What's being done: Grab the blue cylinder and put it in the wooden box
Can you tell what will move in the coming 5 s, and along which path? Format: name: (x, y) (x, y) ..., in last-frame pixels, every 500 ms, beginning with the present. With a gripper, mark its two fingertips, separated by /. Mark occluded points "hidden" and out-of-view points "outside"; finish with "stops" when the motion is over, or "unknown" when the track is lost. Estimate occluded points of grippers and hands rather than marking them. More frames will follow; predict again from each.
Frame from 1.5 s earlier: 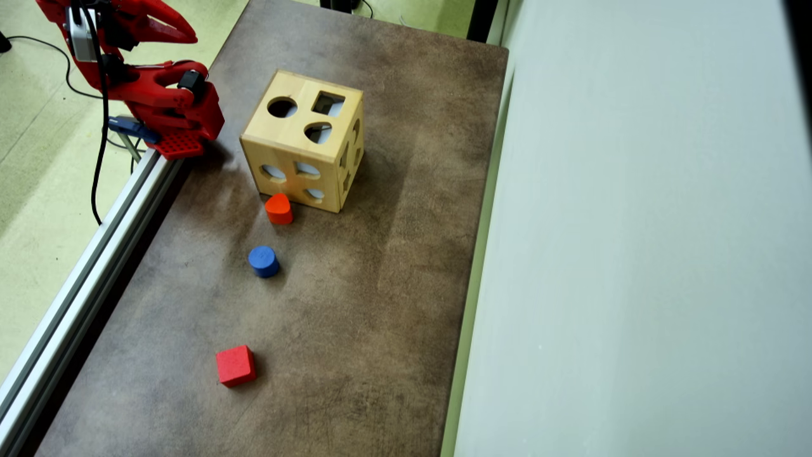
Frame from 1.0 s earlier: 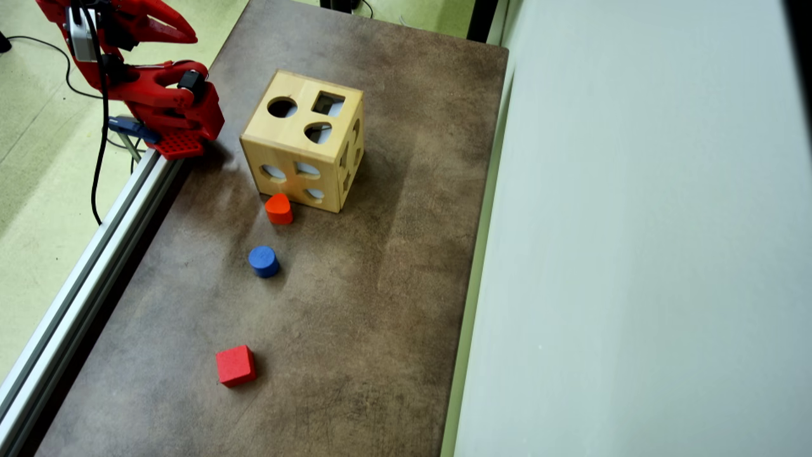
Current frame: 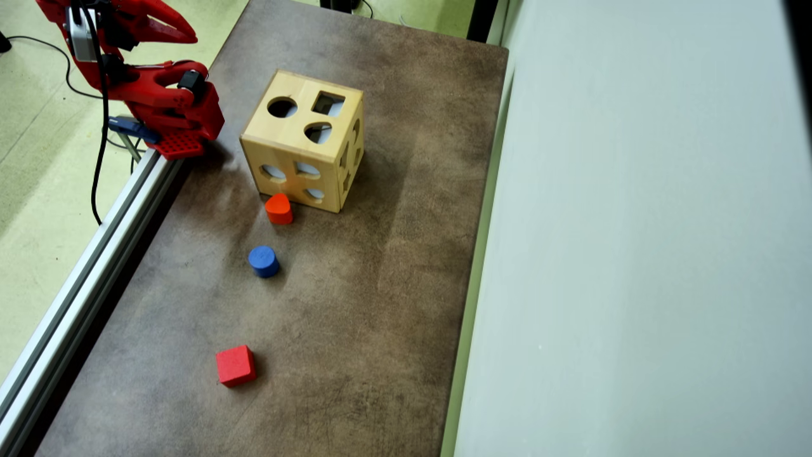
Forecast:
gripper: (204, 44)/(204, 44) (204, 44)/(204, 44) (204, 44)/(204, 44) (204, 44)/(204, 44) (223, 19)/(226, 9) (233, 92)/(240, 89) (220, 165)/(238, 174) (228, 210)/(248, 221) (234, 223)/(254, 234) (243, 241)/(262, 252) (244, 243)/(271, 258)

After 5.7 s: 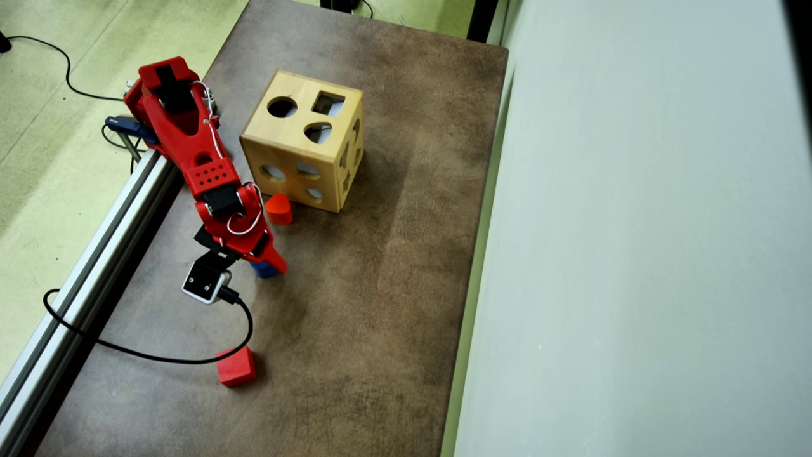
blue cylinder: (264, 261) (264, 261) (264, 261) (261, 263) (258, 266) (257, 267) (256, 267) (256, 267) (249, 271) stops
gripper: (245, 254)/(271, 270) (249, 252)/(276, 266) (250, 251)/(278, 264) (249, 251)/(267, 260) (249, 251)/(263, 258) (249, 251)/(275, 264) (236, 257)/(263, 272) (242, 255)/(269, 269) (242, 255)/(256, 262) (241, 255)/(265, 268) (235, 257)/(258, 271)

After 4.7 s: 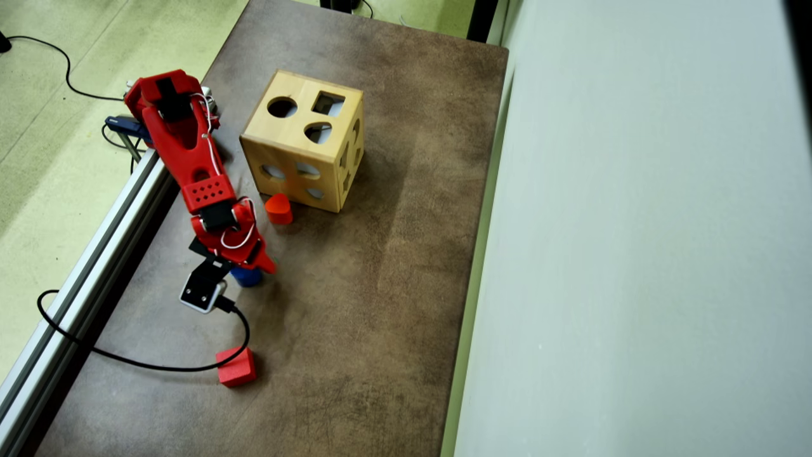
gripper: (237, 256)/(261, 270) (235, 257)/(258, 271) (235, 257)/(257, 270) (235, 257)/(251, 266) (236, 259)/(253, 267) (236, 257)/(252, 266) (233, 252)/(249, 262) (227, 260)/(253, 275) (226, 267)/(253, 279) (228, 265)/(255, 278) (228, 266)/(244, 273)

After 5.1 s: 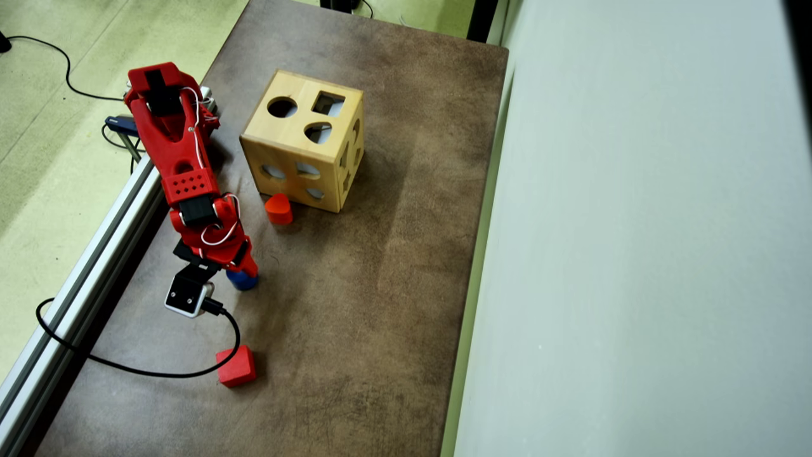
blue cylinder: (241, 274) (241, 274) (239, 251) (255, 180) (285, 110) (284, 99) (284, 86) (280, 87) (277, 91) (275, 98) (275, 99)
gripper: (228, 266)/(244, 273) (228, 266)/(244, 273) (225, 243)/(243, 251) (239, 174)/(259, 175) (267, 108)/(285, 104) (268, 98)/(285, 98) (269, 76)/(286, 73) (264, 82)/(281, 80) (261, 85)/(279, 84) (259, 91)/(276, 90) (257, 94)/(275, 94)

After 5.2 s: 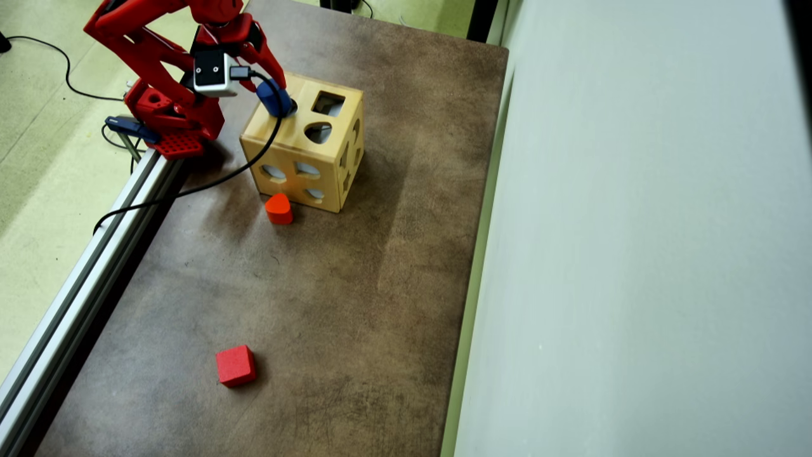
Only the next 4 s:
gripper: (258, 92)/(276, 91) (259, 90)/(277, 88) (259, 90)/(285, 88) (255, 49)/(273, 34) (198, 6)/outside (174, 4)/(174, 4) (204, 40)/(204, 40) stops

